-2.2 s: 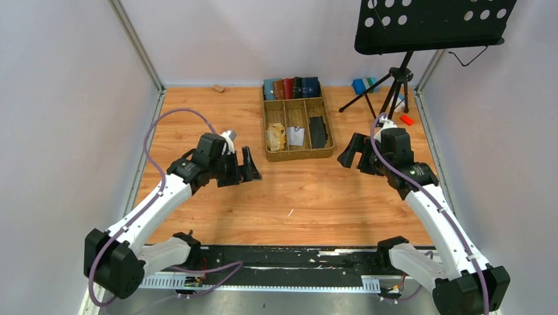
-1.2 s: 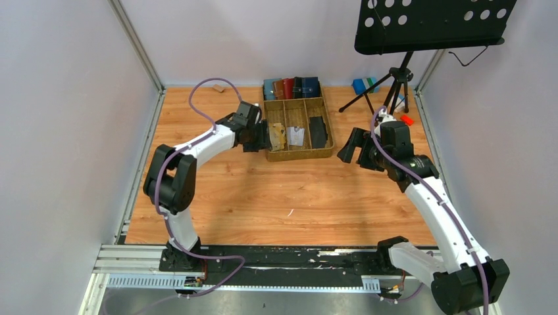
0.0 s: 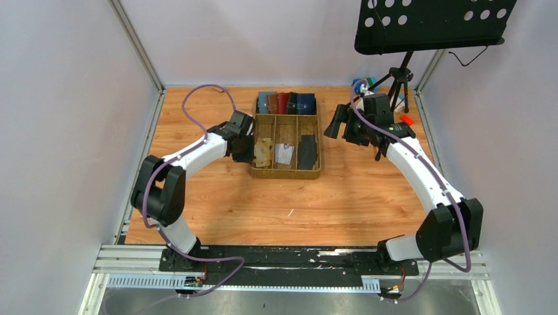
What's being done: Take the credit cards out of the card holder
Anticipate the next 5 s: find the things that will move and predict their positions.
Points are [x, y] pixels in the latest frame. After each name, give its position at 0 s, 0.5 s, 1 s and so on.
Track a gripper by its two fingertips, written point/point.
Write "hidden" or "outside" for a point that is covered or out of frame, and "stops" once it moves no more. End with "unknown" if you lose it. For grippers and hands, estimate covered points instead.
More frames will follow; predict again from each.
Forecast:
wicker organizer tray: [287, 137] [281, 154] [278, 161] stops
navy blue card holder: [306, 104] [305, 120] [303, 128] [302, 129] [301, 129] [301, 129] [316, 113] [338, 148] [341, 181] [329, 201] [323, 209]
robot's left gripper: [253, 162]/[253, 162] [244, 178]/[244, 178] [240, 186]/[240, 186] [239, 187]/[239, 187] [238, 189]/[238, 189] [237, 189]/[237, 189] [237, 189]/[237, 189] [235, 178]/[238, 178] [244, 166]/[253, 167] [257, 175]/[266, 177] [263, 170]/[263, 170]
robot's right gripper: [326, 133]/[346, 137] [308, 114]/[328, 116] [297, 117]/[316, 117] [295, 120]/[314, 119] [295, 121]/[311, 120] [298, 117]/[309, 116] [319, 89]/[331, 89] [339, 141]/[351, 143] [341, 173]/[353, 175] [337, 182]/[353, 185] [337, 183]/[354, 186]

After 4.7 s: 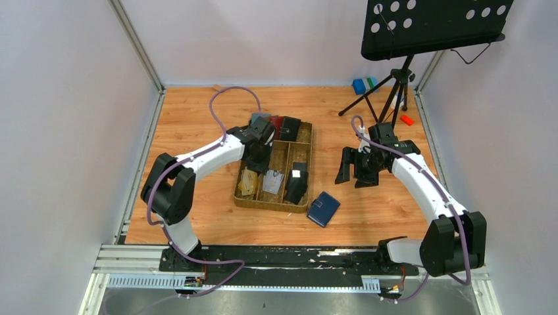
wicker organizer tray: [275, 164] [277, 159] [276, 139] [276, 125] stops
robot's left gripper: [261, 172]/[267, 173] [263, 165]/[263, 165] [263, 142]/[263, 142] [262, 131]/[268, 131] [270, 154]/[283, 156] [292, 199]/[299, 201] [296, 208]/[300, 209] [297, 204]/[302, 205] [306, 205]/[315, 208] [302, 211]/[313, 213] [307, 210]/[308, 210]
robot's right gripper: [337, 182]/[353, 185] [337, 184]/[353, 187] [340, 189]/[361, 192] [342, 192]/[365, 199] [330, 196]/[348, 205] [326, 211]/[337, 218] [325, 208]/[327, 210] [321, 197]/[331, 202] [323, 209]/[331, 213] [321, 211]/[325, 214] [320, 211]/[324, 213]

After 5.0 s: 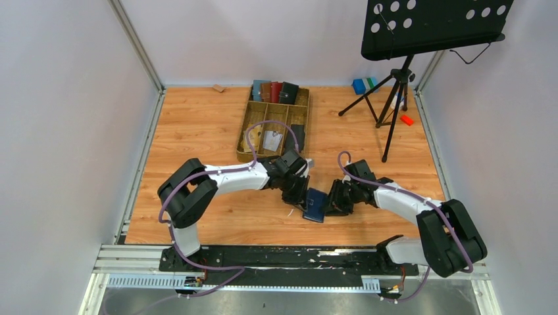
navy blue card holder: [316, 205] [308, 203] [300, 201] [296, 200] [296, 200] [296, 200] [297, 200] [299, 198] [300, 196] [296, 195] [293, 196]
robot's left gripper: [307, 210]/[307, 210] [305, 200]/[305, 200] [323, 206]/[326, 206] [314, 201]/[319, 202] [277, 196]/[288, 195] [283, 203]/[292, 201] [290, 205]/[291, 205] [293, 201]/[293, 201] [292, 198]/[292, 198] [286, 198]/[286, 198] [286, 198]/[286, 198]
robot's right gripper: [320, 211]/[324, 213] [319, 207]/[323, 209] [313, 205]/[316, 207] [320, 194]/[328, 198] [297, 193]/[311, 194] [297, 202]/[307, 202] [297, 202]/[307, 203] [298, 197]/[311, 197] [304, 197]/[314, 197] [327, 203]/[331, 203] [301, 190]/[318, 190]

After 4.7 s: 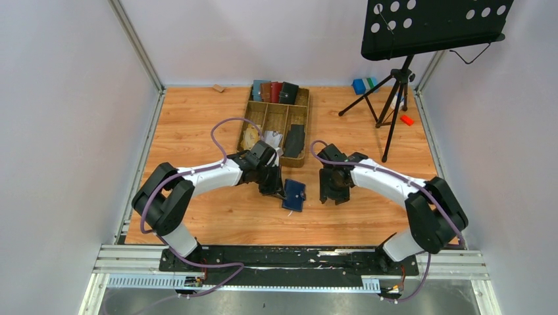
robot's left gripper: [286, 197]/[286, 197] [286, 198]/[286, 198] [286, 198]/[286, 198] [274, 197]/[291, 197] [282, 192]/[297, 192] [279, 196]/[288, 195] [275, 194]/[280, 193] [283, 195]/[283, 195] [287, 195]/[288, 194] [292, 195]/[292, 195] [292, 196]/[292, 196]
robot's right gripper: [323, 202]/[334, 203] [295, 191]/[311, 191] [310, 198]/[311, 198] [304, 192]/[304, 192] [303, 193]/[303, 193] [305, 191]/[305, 191] [308, 190]/[308, 190] [300, 204]/[313, 206] [301, 202]/[303, 202] [297, 201]/[305, 203] [296, 196]/[309, 199]

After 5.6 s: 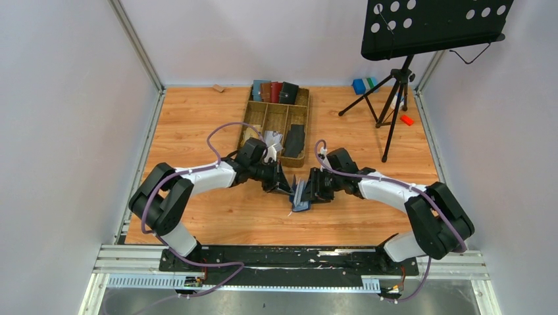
robot's left gripper: [294, 193]/[294, 193] [286, 197]/[288, 196] [282, 201]/[283, 201] [286, 197]/[288, 197] [290, 196]/[293, 194] [290, 197]/[296, 194] [289, 198]/[298, 194] [292, 194]/[298, 192] stops

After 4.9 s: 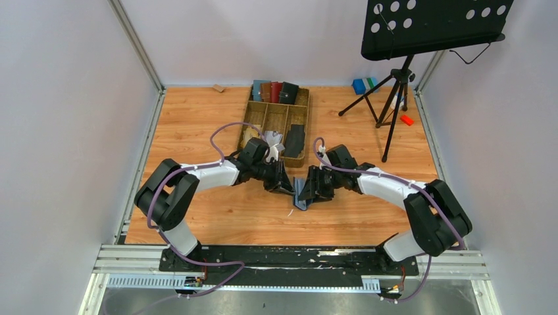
navy blue card holder: [303, 194] [300, 194] [301, 194] [302, 194] [304, 194] [304, 195] [306, 196] [306, 196] [302, 196] [297, 185] [294, 178]
robot's left gripper: [294, 194]/[296, 193] [292, 197]/[298, 194] [290, 200]/[295, 197] [290, 202]/[296, 200] [296, 197]/[297, 197] [294, 198]/[295, 198] [294, 198]/[295, 198] [293, 200]/[294, 199] [285, 204]/[290, 203] [275, 189]/[286, 187] [289, 183]/[296, 179]
robot's right gripper: [300, 199]/[307, 200] [299, 200]/[306, 202] [301, 199]/[311, 203] [307, 200]/[311, 202] [307, 200]/[315, 204] [311, 197]/[318, 201] [317, 200]/[321, 203] [316, 201]/[318, 202] [314, 197]/[314, 197] [309, 185]/[310, 185] [307, 179]/[308, 179]

